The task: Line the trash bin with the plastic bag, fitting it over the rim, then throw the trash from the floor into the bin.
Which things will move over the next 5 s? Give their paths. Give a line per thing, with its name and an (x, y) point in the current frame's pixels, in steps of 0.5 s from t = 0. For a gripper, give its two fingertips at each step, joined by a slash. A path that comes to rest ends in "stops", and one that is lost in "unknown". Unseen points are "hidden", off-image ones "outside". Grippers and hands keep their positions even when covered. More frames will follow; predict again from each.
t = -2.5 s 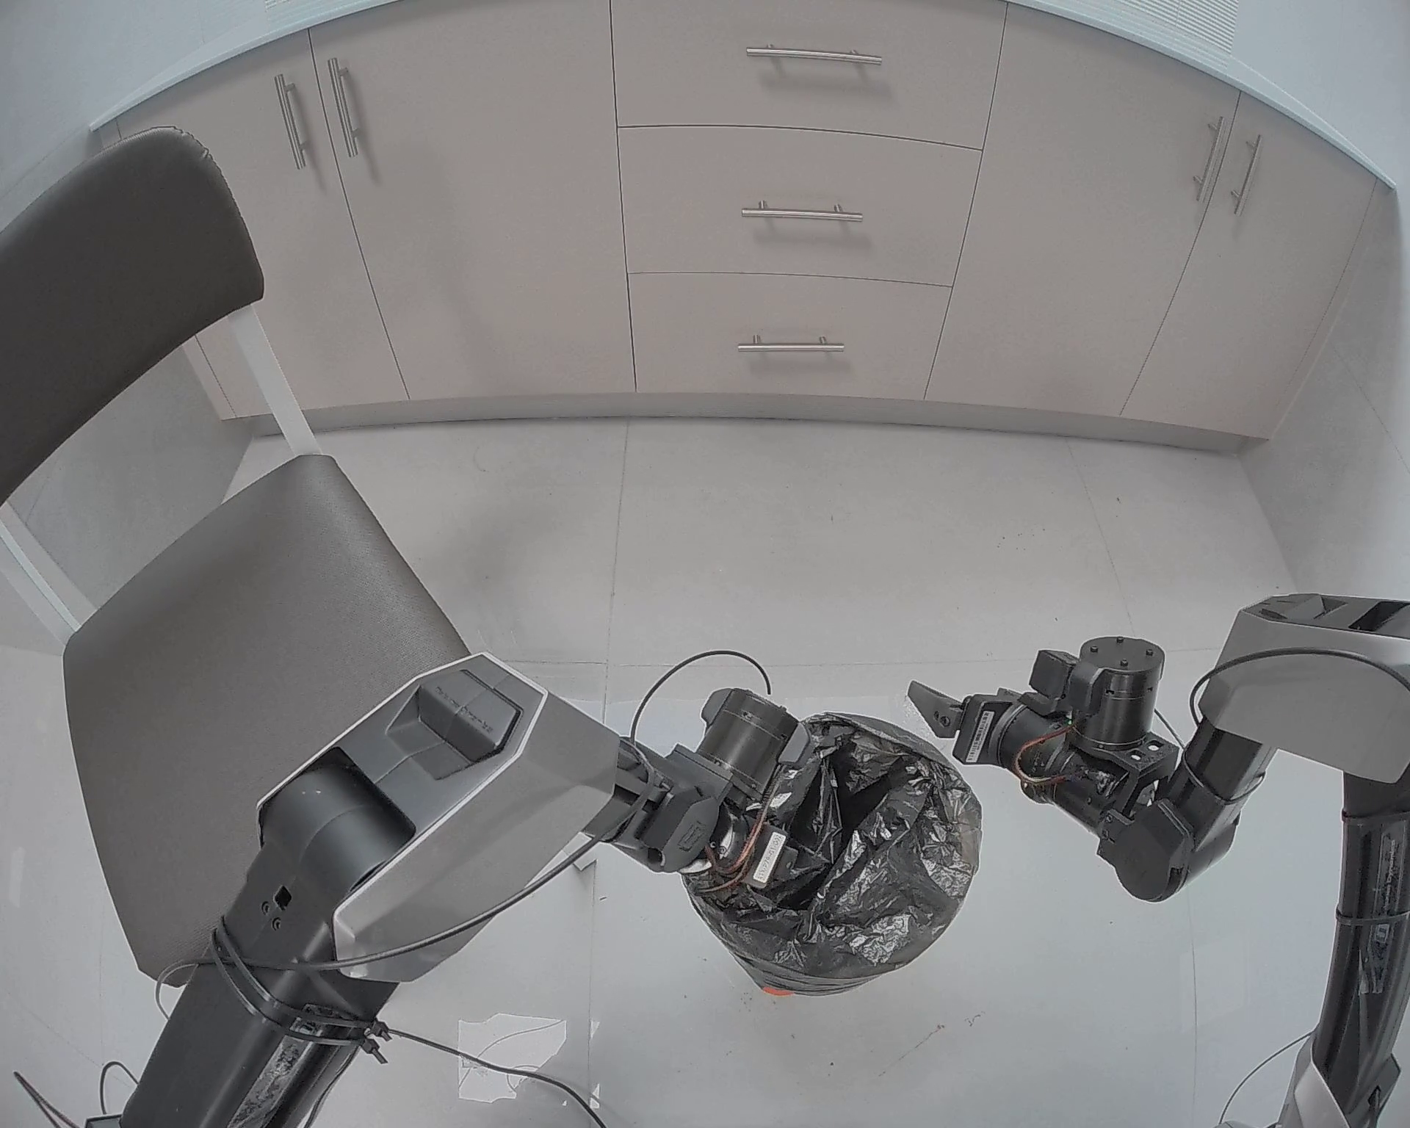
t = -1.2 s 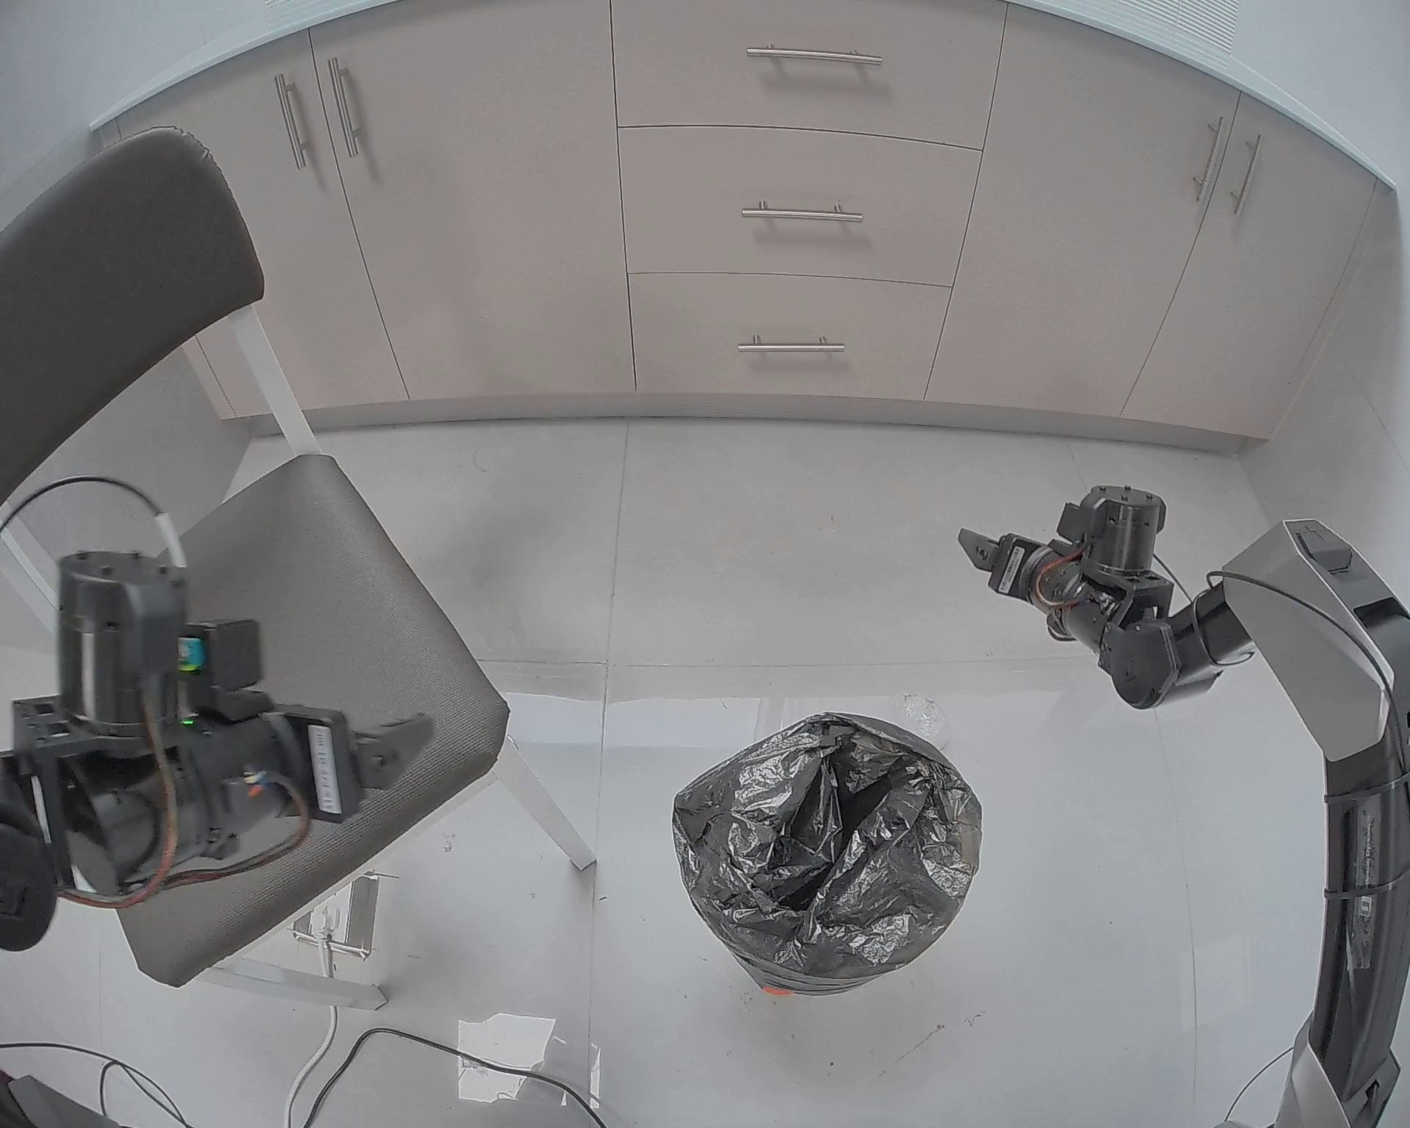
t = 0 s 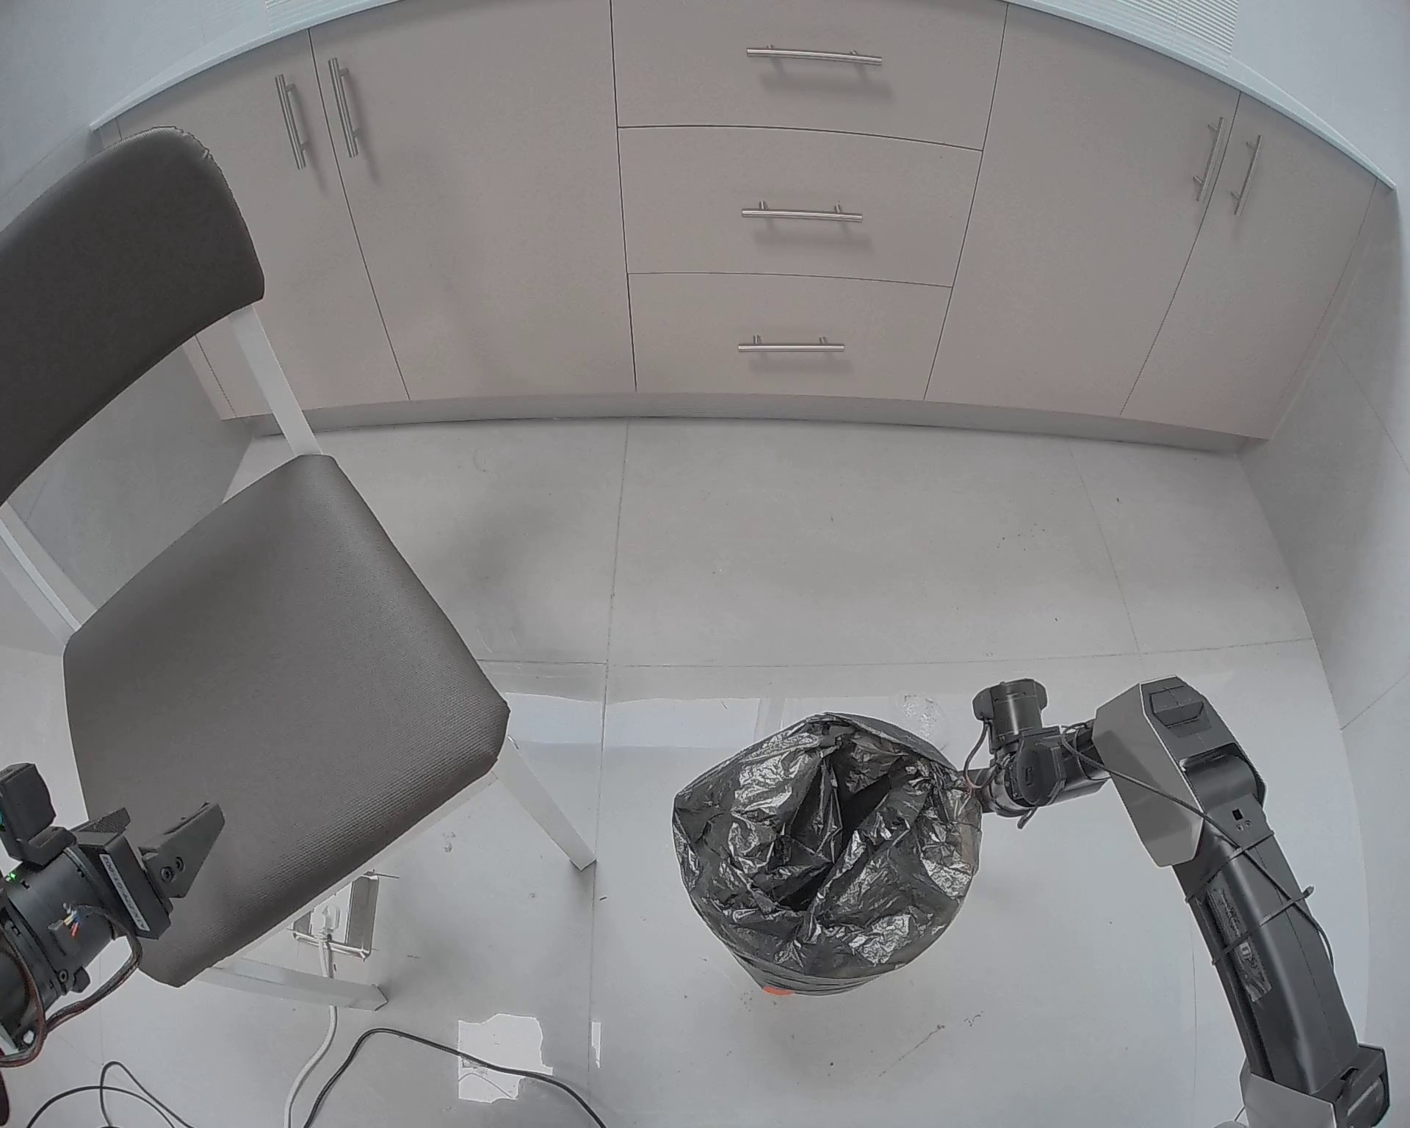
white crumpled wad: (927, 716) (927, 716) (919, 730) (906, 746) (892, 762) (879, 778) (882, 795) (884, 802) (885, 805) (895, 791) (911, 765)
robot's left gripper: (127, 820)/(216, 817) (122, 822)/(211, 822) (120, 824)/(209, 825) (119, 823)/(207, 825) (121, 831)/(210, 834) (126, 847)/(215, 852) (128, 851)/(216, 856) (129, 856)/(218, 862) stops
robot's right gripper: (954, 797)/(1027, 789) (943, 751)/(1016, 736) (952, 718)/(1026, 706) (936, 740)/(1011, 727) (888, 776)/(964, 759) (871, 781)/(947, 760) (875, 811)/(950, 789) (863, 812)/(936, 785) (859, 816)/(930, 785) (895, 804)/(906, 800) (922, 778)/(933, 773)

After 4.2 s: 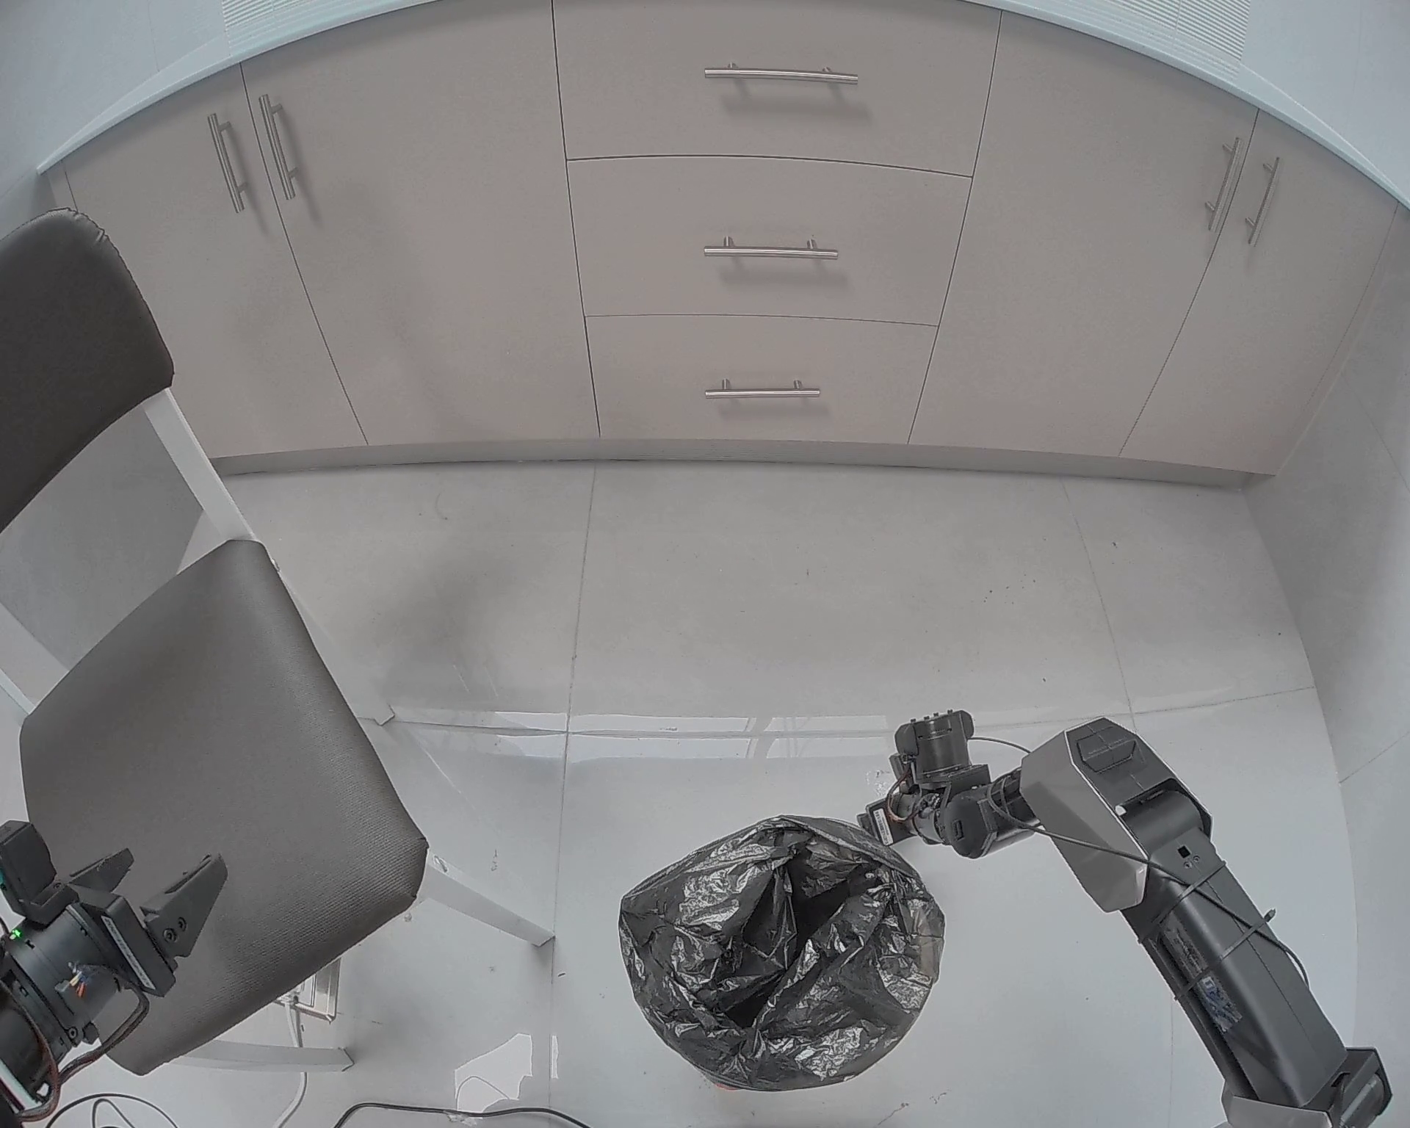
white crumpled wad: (886, 806) (902, 781) (920, 740) (934, 646) (877, 670) (848, 787) (799, 829) (751, 871) (723, 912) (754, 935) (760, 941)
robot's left gripper: (130, 860)/(219, 867) (129, 859)/(217, 870) (129, 862)/(218, 874) (132, 867)/(221, 880) (130, 867)/(219, 880) (130, 869)/(218, 883) (131, 872)/(220, 886) (135, 876)/(224, 892) (136, 873)/(225, 888) (137, 874)/(228, 889) (102, 854)/(193, 880)
robot's right gripper: (866, 817)/(929, 789) (901, 804)/(912, 799) (936, 737)/(947, 732) (938, 647)/(952, 641) (875, 663)/(893, 655) (834, 772)/(854, 766) (799, 846)/(819, 841) (791, 871)/(810, 865) (734, 893)/(856, 856) (771, 861)/(896, 826) (985, 694)/(1115, 681)

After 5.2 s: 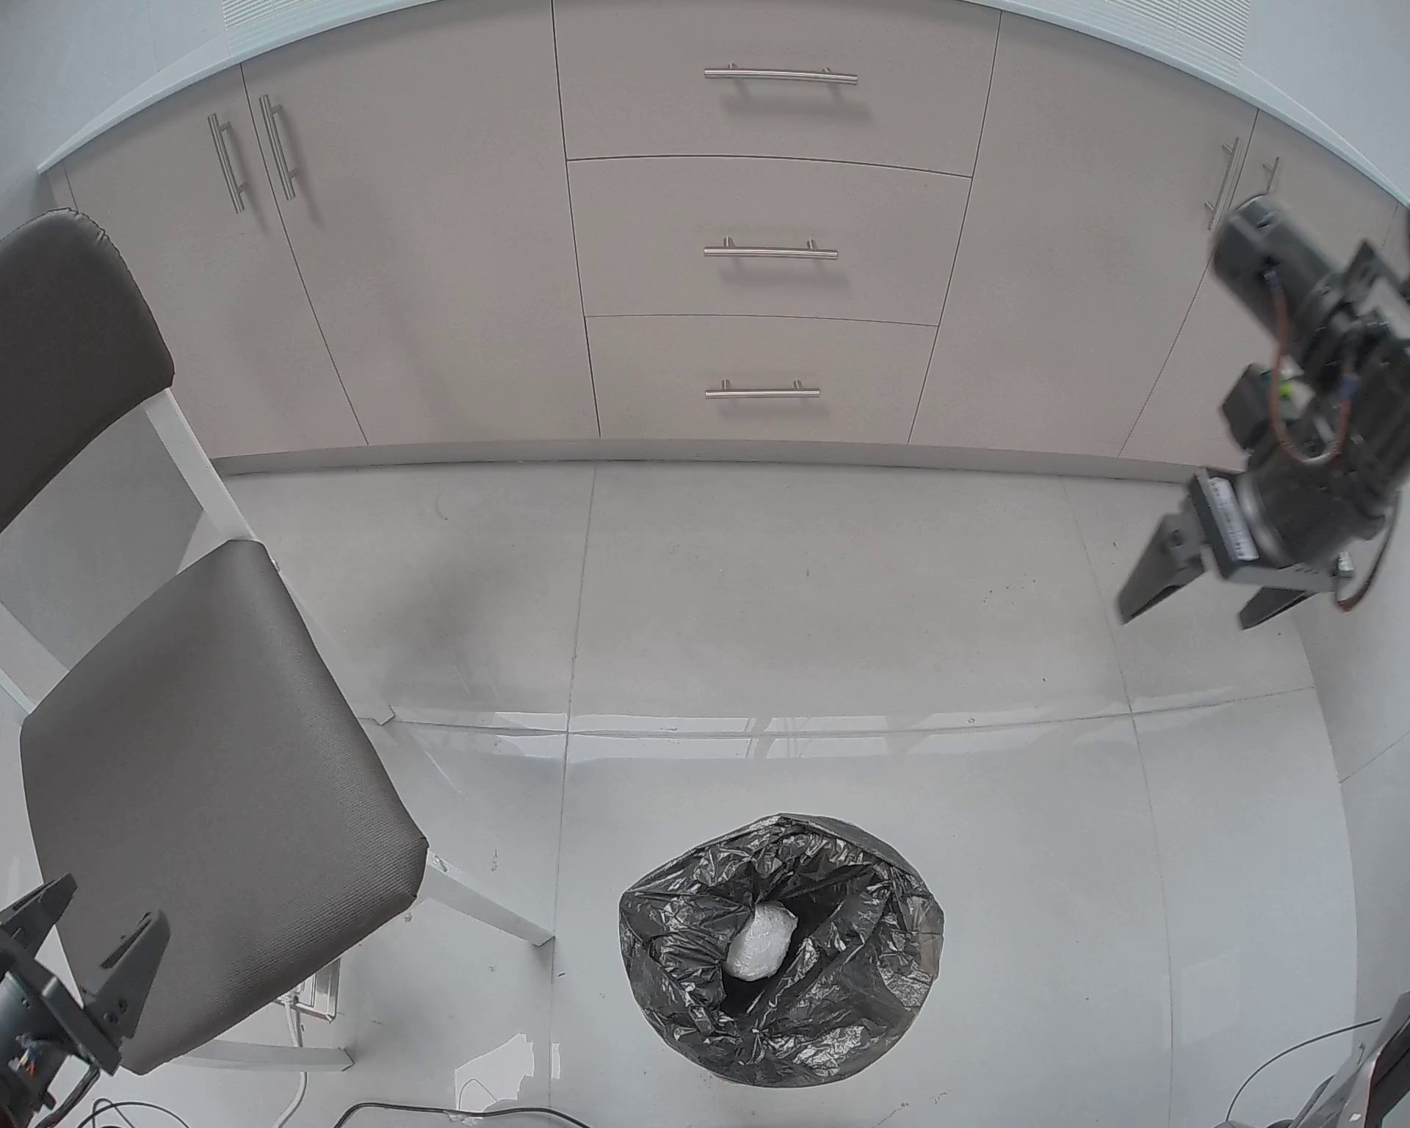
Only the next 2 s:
robot's left gripper: (73, 884)/(162, 920) outside/(59, 992) (32, 943)/(125, 980) (58, 949)/(158, 1001) (63, 953)/(161, 1003)
robot's right gripper: (1135, 613)/(1249, 615) outside outside outside outside

